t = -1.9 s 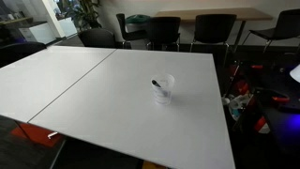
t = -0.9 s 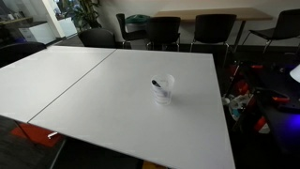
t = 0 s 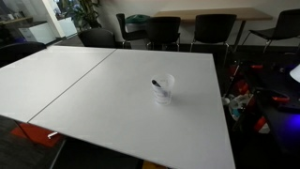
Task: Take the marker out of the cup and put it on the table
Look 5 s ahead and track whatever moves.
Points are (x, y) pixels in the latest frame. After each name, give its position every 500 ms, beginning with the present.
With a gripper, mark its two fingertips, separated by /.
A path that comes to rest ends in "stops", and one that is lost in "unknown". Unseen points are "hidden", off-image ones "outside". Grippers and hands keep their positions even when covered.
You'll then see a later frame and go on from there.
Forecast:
gripper: outside outside outside/(178, 3) (162, 16)/(187, 23) (164, 41)/(185, 50) (165, 57)/(184, 65) (162, 60)/(181, 69) (160, 67)/(173, 75) (159, 68)/(168, 75) (158, 72)/(166, 78) (159, 76)/(167, 82)

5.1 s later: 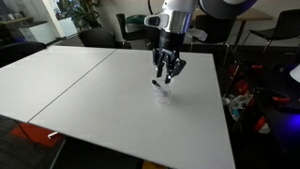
black and gray marker: (160, 88) (160, 88) (159, 88) (158, 88) (158, 86) (159, 78) (163, 59) (166, 41) (168, 29) (165, 35) (161, 41)
gripper: (159, 77)/(167, 82) (157, 79)/(164, 84) (154, 80)/(161, 86) (154, 84)/(159, 88) (154, 85)/(157, 87) (155, 77)/(157, 79) (158, 59)/(160, 61) (163, 29)/(165, 32) (168, 23)/(170, 25) (165, 22)/(166, 24) (158, 31)/(159, 33)

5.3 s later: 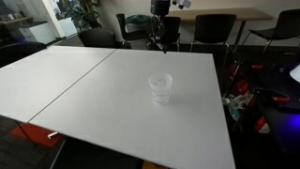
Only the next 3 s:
black and gray marker: (159, 45) (155, 50) (152, 56) (149, 68) (148, 74) stops
gripper: (155, 41)/(156, 42) (151, 50)/(152, 51) (148, 53)/(149, 54) (147, 60)/(148, 62) (142, 53)/(145, 58) (142, 31)/(149, 39) (146, 26)/(154, 34)

